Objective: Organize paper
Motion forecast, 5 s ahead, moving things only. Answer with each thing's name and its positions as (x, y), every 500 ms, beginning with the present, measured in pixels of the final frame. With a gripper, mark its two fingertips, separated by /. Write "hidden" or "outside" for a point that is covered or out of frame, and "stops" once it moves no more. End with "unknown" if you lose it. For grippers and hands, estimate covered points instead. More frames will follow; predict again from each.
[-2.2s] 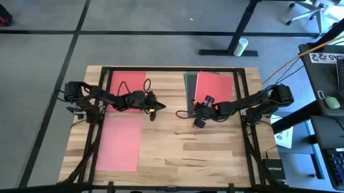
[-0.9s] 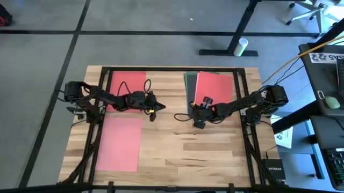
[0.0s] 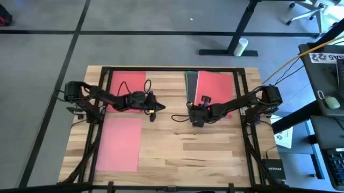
red paper sheet: (213, 93) (207, 97) (195, 97) (183, 96) (165, 98) (159, 98) (150, 97) (147, 96) (144, 97) stops
left gripper: (166, 107)/(166, 107) (166, 106)/(166, 106) (155, 100)/(155, 99) (148, 99)/(148, 98) (145, 98)/(145, 96) (139, 96)/(139, 95) (138, 95)/(138, 94) (134, 94)/(134, 93) (131, 93)/(131, 92) (131, 95)/(131, 94) (132, 98)/(132, 97)
right gripper: (190, 104)/(195, 105) (188, 108)/(190, 108) (178, 103)/(180, 104) (168, 97)/(169, 96) (154, 96)/(155, 95) (149, 96)/(150, 95) (140, 97)/(141, 96) (136, 98)/(137, 97) (135, 98)/(136, 97) (138, 101)/(140, 100) (143, 105)/(144, 104)

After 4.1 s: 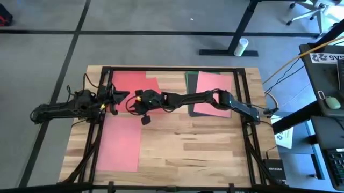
left gripper: (130, 93)/(130, 92) (131, 96)/(131, 95) (132, 98)/(132, 98) (133, 100)/(133, 100) stops
right gripper: (135, 98)/(136, 97) (139, 102)/(141, 101) (143, 106)/(145, 104) (146, 109)/(148, 107) (144, 107)/(146, 105) (144, 107)/(146, 105) (146, 107)/(148, 105) (143, 105)/(145, 103) (141, 102)/(143, 100) (147, 101)/(149, 98) (146, 100)/(147, 98)

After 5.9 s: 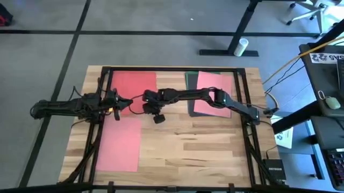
right gripper: (144, 99)/(145, 96) (144, 97)/(146, 95) (145, 95)/(147, 93) (145, 94)/(146, 92) (147, 92)/(148, 90) (146, 91)/(147, 89) (147, 87)/(149, 85) (147, 85)/(149, 83) (146, 88)/(148, 86) (147, 90)/(148, 88) (149, 87)/(150, 85)

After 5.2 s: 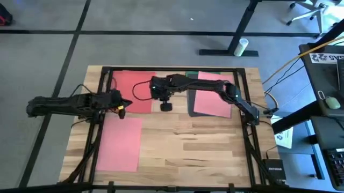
red paper sheet: (136, 91) (136, 91) (136, 91) (136, 91) (136, 91) (135, 91) (134, 91) (132, 91) (130, 91) stops
left gripper: (133, 102)/(133, 102) (144, 96)/(144, 95) (148, 95)/(148, 93) (151, 92)/(153, 90) (154, 88)/(161, 85) (153, 89)/(164, 85) (151, 88)/(163, 85) (150, 88)/(162, 85) (149, 90)/(161, 87) (149, 104)/(162, 104) (148, 114)/(161, 116)
right gripper: (150, 86)/(152, 84) (161, 80)/(162, 78) (171, 81)/(173, 79) (180, 87)/(181, 86) (181, 90)/(183, 88) stops

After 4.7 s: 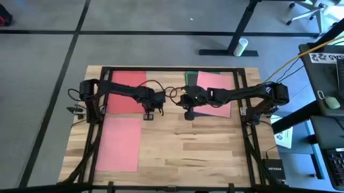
left gripper: (149, 113)/(163, 115) (147, 114)/(160, 117) (146, 114)/(159, 117) (147, 113)/(159, 115) (157, 113)/(165, 113) (171, 114)/(173, 112) (175, 115)/(175, 114) (174, 115)/(174, 114) stops
right gripper: (181, 90)/(183, 88) (181, 90)/(183, 88) (181, 90)/(183, 89) (181, 91)/(183, 90) (185, 99)/(190, 99) (188, 105)/(196, 106) (190, 106)/(197, 107) (189, 106)/(196, 106) (189, 105)/(197, 106) (189, 106)/(197, 106) (190, 108)/(198, 109)

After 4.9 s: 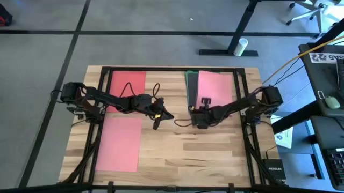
pink paper sheet: (214, 93) (214, 93) (214, 93) (214, 93) (215, 93) (214, 94) (210, 97) (201, 103) (192, 108) (188, 111) (186, 112)
left gripper: (174, 118)/(174, 117) (174, 118)/(174, 117) (174, 118)/(174, 117) (174, 118)/(174, 117) (174, 118)/(174, 117) (174, 118)/(174, 117) (173, 117)/(173, 116) (172, 115)/(172, 113) (173, 115)/(172, 110) (173, 120)/(173, 114) (174, 122)/(174, 116)
right gripper: (190, 108)/(198, 108) (189, 111)/(197, 112) (189, 107)/(197, 107) (189, 106)/(197, 107) (190, 105)/(198, 106) (189, 107)/(195, 108) (187, 111)/(190, 111) (182, 113)/(184, 113) (176, 113)/(179, 113) (174, 113)/(177, 113) (173, 113)/(175, 113)

